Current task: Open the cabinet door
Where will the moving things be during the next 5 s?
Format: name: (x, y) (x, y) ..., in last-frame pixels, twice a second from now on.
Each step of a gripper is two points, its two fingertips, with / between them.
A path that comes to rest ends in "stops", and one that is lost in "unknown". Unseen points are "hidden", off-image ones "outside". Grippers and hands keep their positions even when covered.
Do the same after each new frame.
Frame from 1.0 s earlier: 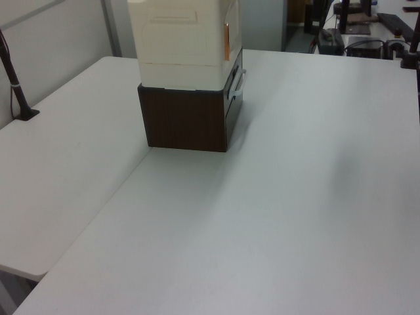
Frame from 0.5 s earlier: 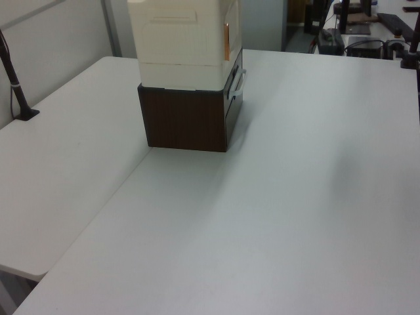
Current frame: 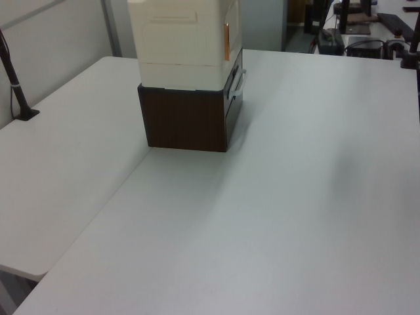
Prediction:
cream cabinet door with copper handle: (232, 31) (232, 31) (232, 31) (232, 31) (232, 31) (232, 31) (231, 31) (234, 31) (250, 30) (266, 25) (275, 23)
gripper: (319, 26)/(314, 37) (318, 27)/(313, 38) (296, 27)/(291, 36) (255, 24)/(250, 29) (236, 26)/(232, 31) (228, 29)/(223, 33) (225, 31)/(223, 32) (233, 33)/(232, 34) (265, 30)/(264, 31) (306, 18)/(300, 21) (330, 4)/(322, 8)

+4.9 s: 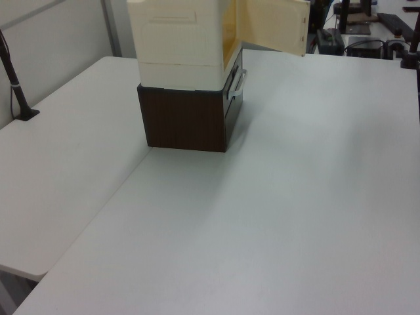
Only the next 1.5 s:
gripper: (325, 6)/(317, 10) outside/(325, 2) outside outside/(336, 1)

